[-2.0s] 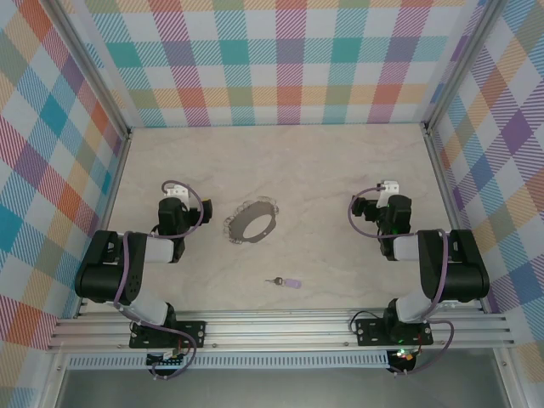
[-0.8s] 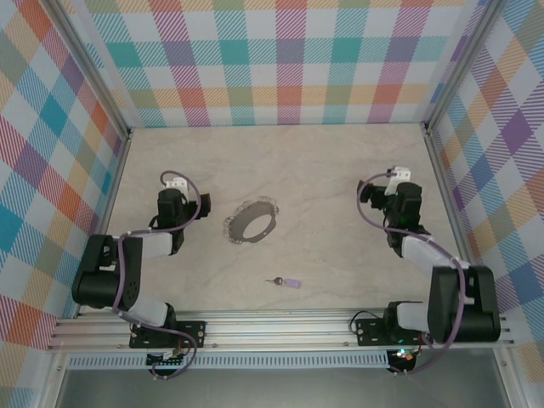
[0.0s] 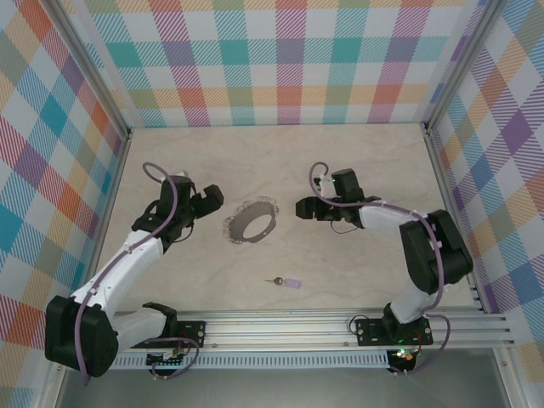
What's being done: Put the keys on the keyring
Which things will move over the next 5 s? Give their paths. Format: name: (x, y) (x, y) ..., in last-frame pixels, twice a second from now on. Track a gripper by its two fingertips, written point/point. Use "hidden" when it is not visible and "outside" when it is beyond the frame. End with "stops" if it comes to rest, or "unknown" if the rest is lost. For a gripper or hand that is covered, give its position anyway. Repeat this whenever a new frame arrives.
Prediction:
oval metal plate with keyrings: (252, 220) (252, 220) (252, 220) (252, 220) (252, 220) (252, 220) (252, 221) (256, 224) (261, 228) (261, 232) (262, 235)
robot's left gripper: (189, 206)/(215, 194) (197, 213)/(223, 201) (198, 213)/(224, 202) (198, 214)/(224, 202) (198, 214)/(224, 202) (198, 214)/(224, 202) (198, 214)/(224, 202) (196, 208)/(222, 197) (215, 196)/(234, 192) (215, 201)/(235, 196) (218, 206)/(238, 201)
robot's right gripper: (296, 210)/(309, 210) (277, 213)/(287, 213) (271, 214)/(278, 214) (270, 215)/(278, 215) (270, 213)/(277, 212) (272, 215)/(278, 214) (274, 214)/(275, 214) (276, 199)/(277, 199) (283, 201)/(284, 201) (285, 221)/(285, 221) (284, 227)/(294, 226)

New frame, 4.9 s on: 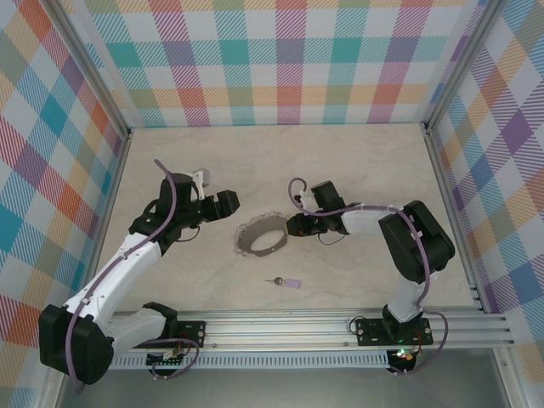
robot's right gripper: (286, 229)/(290, 229) (290, 222)/(301, 221) (288, 236)/(295, 235) (284, 232)/(292, 231) (285, 230)/(290, 229) (285, 229)/(292, 228) (287, 227)/(293, 225) stops

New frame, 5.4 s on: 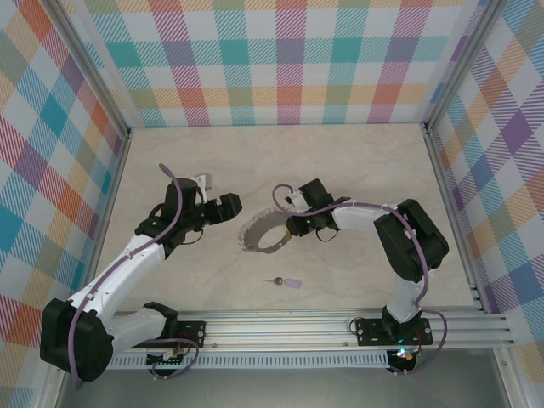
oval metal plate with keyrings: (266, 230) (269, 229) (269, 229) (269, 229) (266, 228) (254, 227) stops
robot's right gripper: (289, 227)/(295, 225) (292, 226)/(292, 226) (287, 219)/(295, 216) (292, 232)/(301, 228) (284, 239)/(293, 237) (259, 244)/(267, 242) (271, 226)/(282, 221) (279, 239)/(289, 234) (277, 229)/(285, 225) (275, 223)/(282, 220) (277, 223)/(280, 221)

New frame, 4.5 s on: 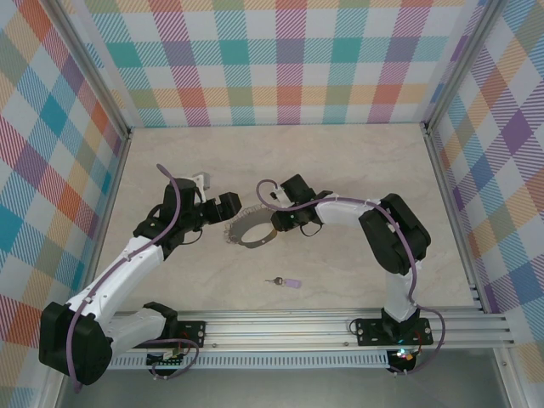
oval metal plate with keyrings: (252, 226) (252, 226) (254, 224) (277, 211) (277, 218) (275, 224) (273, 229) (266, 233) stops
robot's left gripper: (216, 207)/(238, 201) (216, 207)/(238, 201) (214, 208)/(237, 201) (221, 190)/(237, 186) (245, 182)/(251, 182) (273, 185)/(277, 186) (263, 183)/(269, 183) (259, 187)/(265, 187) (258, 192)/(265, 192) (258, 194)/(265, 194) (257, 198)/(264, 198)
robot's right gripper: (275, 223)/(282, 220) (277, 223)/(280, 221) (279, 221)/(280, 220) (290, 184)/(291, 184) (289, 189)/(289, 189) (287, 194)/(287, 194) (284, 201)/(284, 201) (284, 211)/(284, 211) (287, 221)/(288, 221) (287, 225)/(292, 225) (290, 224)/(298, 222)

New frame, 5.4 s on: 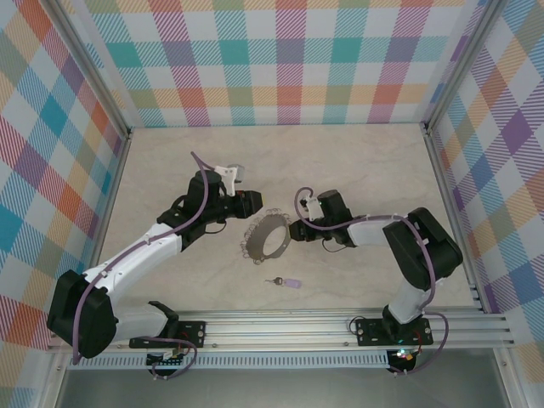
oval metal plate with keyrings: (267, 236) (267, 236) (267, 236) (267, 236) (267, 236) (267, 236) (264, 236) (256, 242) (256, 243) (264, 224) (282, 203)
robot's left gripper: (256, 198)/(263, 198) (256, 198)/(263, 198) (256, 197)/(263, 198) (255, 197)/(263, 197) (255, 197)/(263, 197) (254, 198)/(263, 198) (254, 198)/(263, 198) (248, 206)/(262, 205) (245, 209)/(256, 208) (249, 200)/(257, 200) (262, 184)/(269, 186)
robot's right gripper: (289, 231)/(297, 229) (284, 225)/(292, 223) (283, 225)/(291, 223) (283, 227)/(290, 225) (282, 228)/(290, 224) (286, 224)/(291, 222) (288, 223)/(288, 223) (283, 234)/(283, 233) (283, 234)/(284, 234) (279, 204)/(279, 204) (281, 181)/(281, 180)

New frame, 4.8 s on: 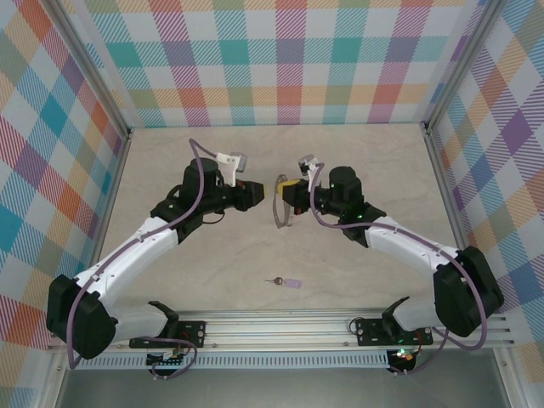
oval metal plate with keyrings: (283, 201) (281, 207) (277, 213) (275, 214) (274, 214) (290, 205) (273, 210) (274, 212) (280, 210) (287, 209) (288, 209)
robot's left gripper: (259, 187)/(266, 189) (267, 181)/(273, 183) (272, 176)/(277, 180) (275, 178)/(280, 182) (284, 182)/(284, 182) (280, 183)/(280, 183) (265, 188)/(266, 188) (264, 192)/(264, 192) (276, 185)/(276, 185) (281, 186)/(282, 186) (282, 185)/(282, 185)
robot's right gripper: (279, 187)/(279, 187) (285, 178)/(285, 178) (285, 180)/(286, 180) (285, 179)/(285, 179) (287, 176)/(287, 176) (293, 177)/(301, 173) (300, 190)/(308, 189) (293, 194)/(296, 193) (288, 191)/(291, 190) (287, 187)/(288, 185) (286, 188)/(288, 186)

